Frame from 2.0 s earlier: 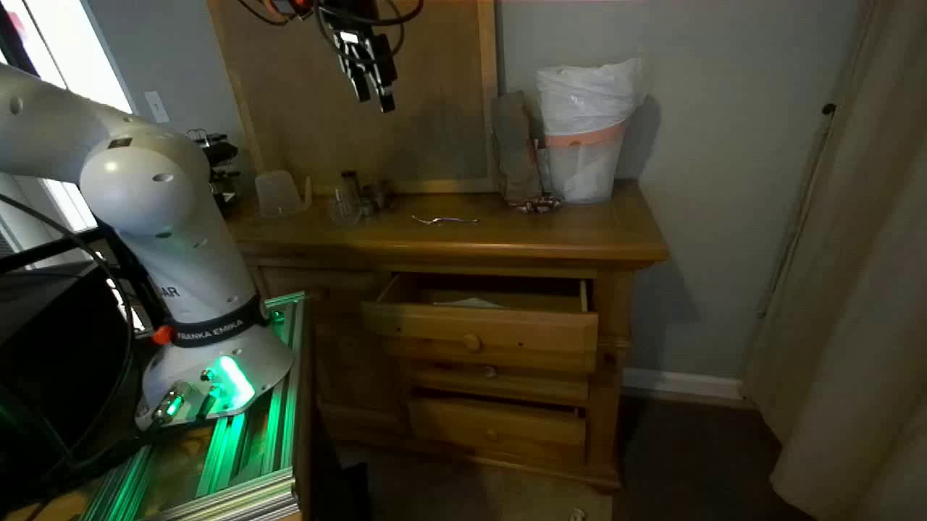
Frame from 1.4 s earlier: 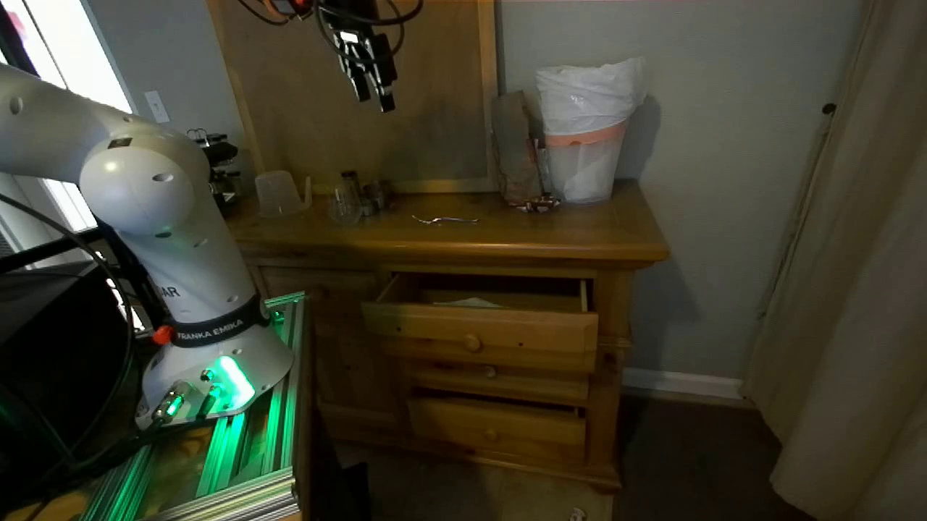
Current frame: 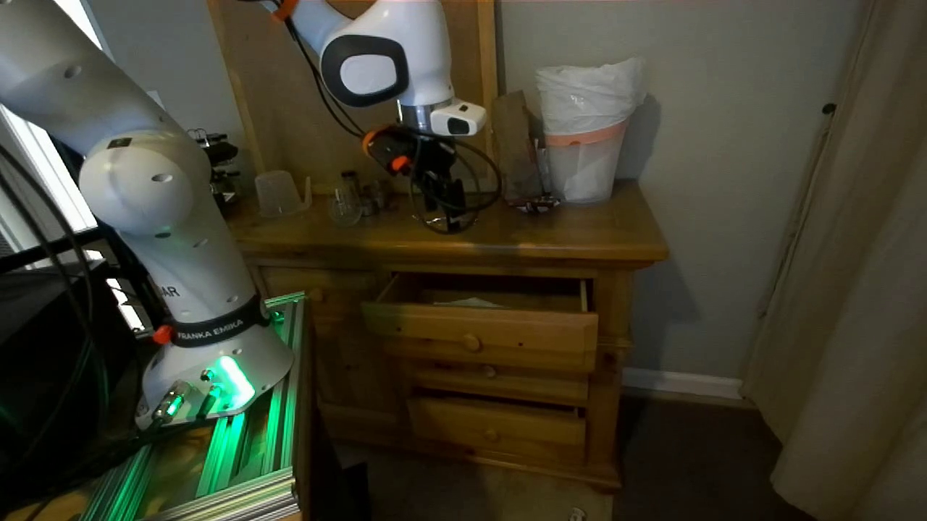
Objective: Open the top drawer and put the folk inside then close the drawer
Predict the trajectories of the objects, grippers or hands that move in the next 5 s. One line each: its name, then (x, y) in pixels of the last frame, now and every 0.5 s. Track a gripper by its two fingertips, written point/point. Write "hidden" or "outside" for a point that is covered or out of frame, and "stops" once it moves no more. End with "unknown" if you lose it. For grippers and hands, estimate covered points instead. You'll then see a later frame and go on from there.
gripper: (455, 231)/(434, 212) (459, 233)/(439, 214) (478, 267)/(463, 247) (459, 307)/(454, 281) (463, 315)/(459, 287) (468, 331)/(465, 302) (471, 327)/(470, 313) (477, 337)/(476, 322) (487, 327)/(483, 298) (484, 311)/(478, 283) (479, 333)/(475, 306)

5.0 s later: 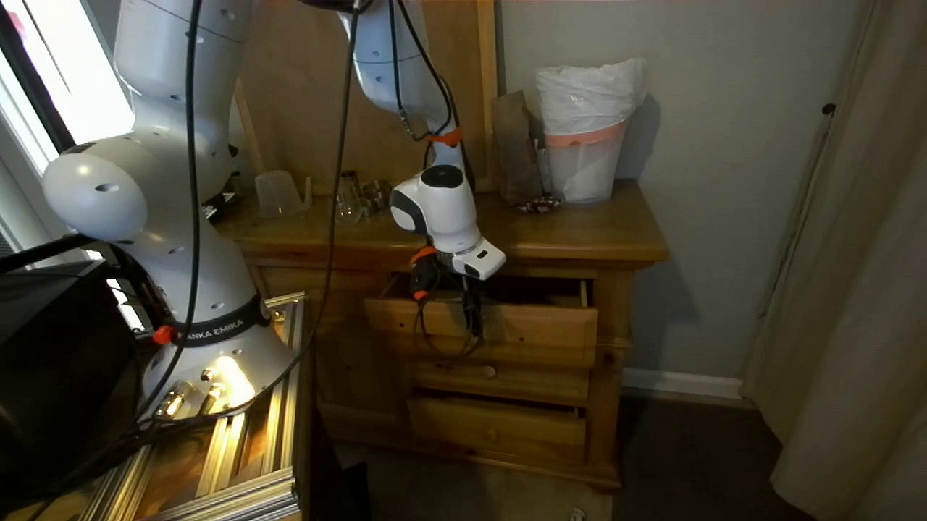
gripper: (479, 333)/(475, 306) (478, 339)/(476, 312) (476, 344)/(475, 317) (471, 356)/(472, 327) (477, 343)/(476, 316) (481, 272)/(473, 254) (480, 235)/(466, 222) (456, 194)/(438, 185) (437, 237)/(421, 232) (437, 239)/(421, 233) (438, 204)/(425, 201)

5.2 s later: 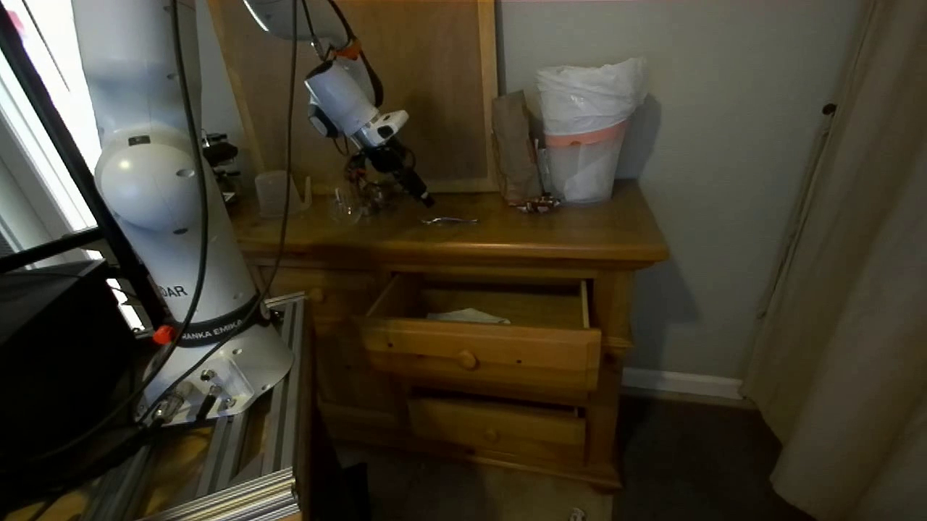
gripper: (432, 205)/(422, 199) (439, 203)/(431, 194) (440, 216)/(436, 209) (444, 213)/(440, 205) (444, 219)/(441, 211) (443, 224)/(442, 221) (443, 223)/(443, 222) (441, 205)/(441, 205) (435, 195)/(434, 195) (437, 212)/(436, 211) (438, 216)/(437, 216)

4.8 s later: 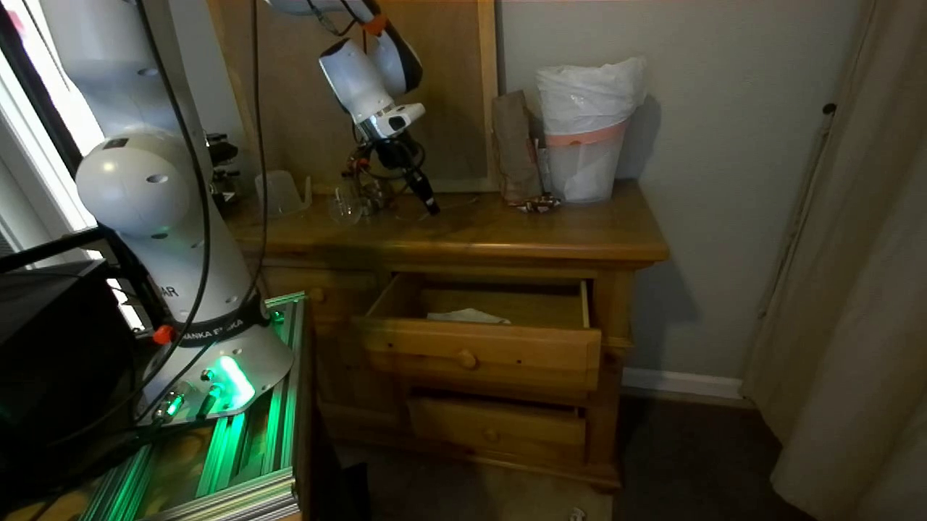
silver fork: (439, 211) (440, 230) (436, 259) (437, 278) (438, 289) (436, 298) (438, 313) hidden hidden hidden hidden
gripper: (437, 213)/(436, 212) (441, 231)/(440, 230) (433, 266)/(433, 264) (431, 280)/(430, 278) (437, 294)/(437, 292) (433, 299)/(432, 297) (439, 310)/(439, 298) (447, 309)/(447, 284) (448, 286)/(449, 262) (432, 285)/(432, 259) (445, 296)/(445, 280)

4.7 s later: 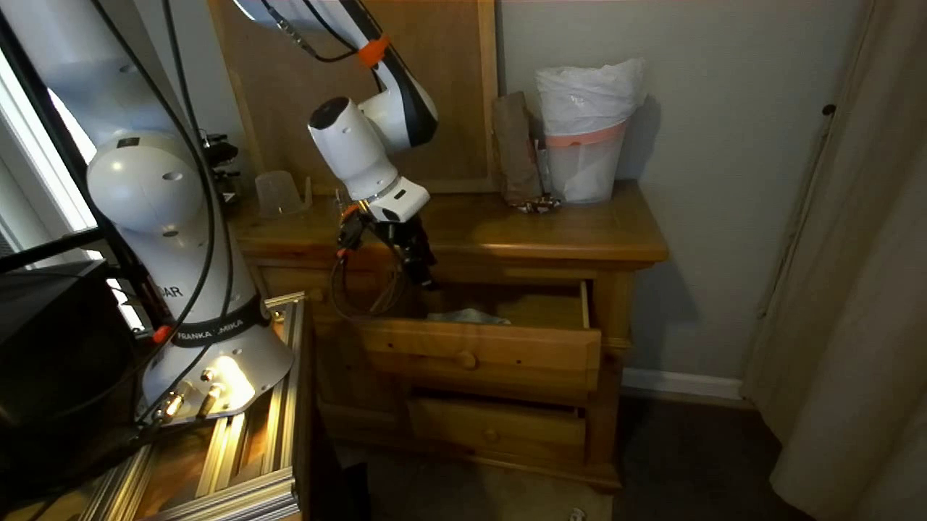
wooden drawer with round knob: (479, 330) (479, 330) (479, 330) (479, 330) (479, 330) (479, 330) (481, 327) (484, 319) (487, 311) stops
gripper: (433, 288)/(432, 264) (449, 303)/(450, 292) (450, 314)/(450, 314) (464, 315)/(464, 315) (471, 327)/(471, 326) (470, 338)/(470, 337) (471, 331)/(471, 331) (465, 296)/(465, 295) (474, 300)/(473, 292) (495, 308)/(490, 283) (495, 291)/(485, 261)

